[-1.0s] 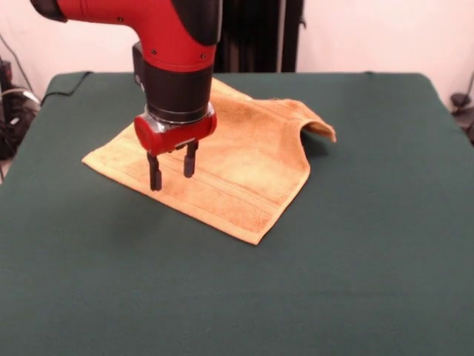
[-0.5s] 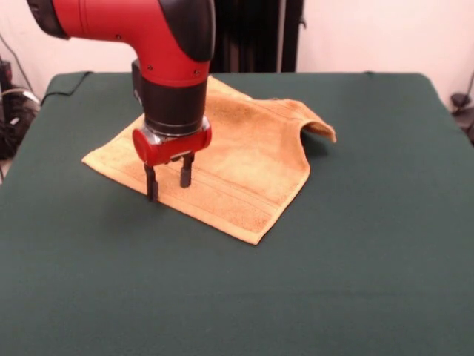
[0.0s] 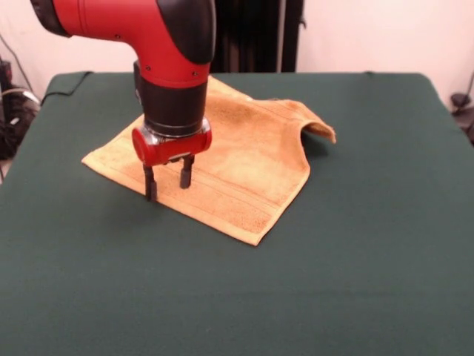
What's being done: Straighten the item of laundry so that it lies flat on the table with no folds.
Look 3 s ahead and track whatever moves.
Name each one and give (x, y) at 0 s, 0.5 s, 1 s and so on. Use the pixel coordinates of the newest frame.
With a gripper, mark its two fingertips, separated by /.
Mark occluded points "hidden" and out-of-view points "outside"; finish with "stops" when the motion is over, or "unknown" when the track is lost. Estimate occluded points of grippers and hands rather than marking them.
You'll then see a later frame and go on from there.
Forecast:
gripper: (183, 188)/(158, 195) (182, 188)/(157, 195) (182, 189)/(157, 195) (180, 190)/(164, 194) (172, 192)/(172, 192) stops

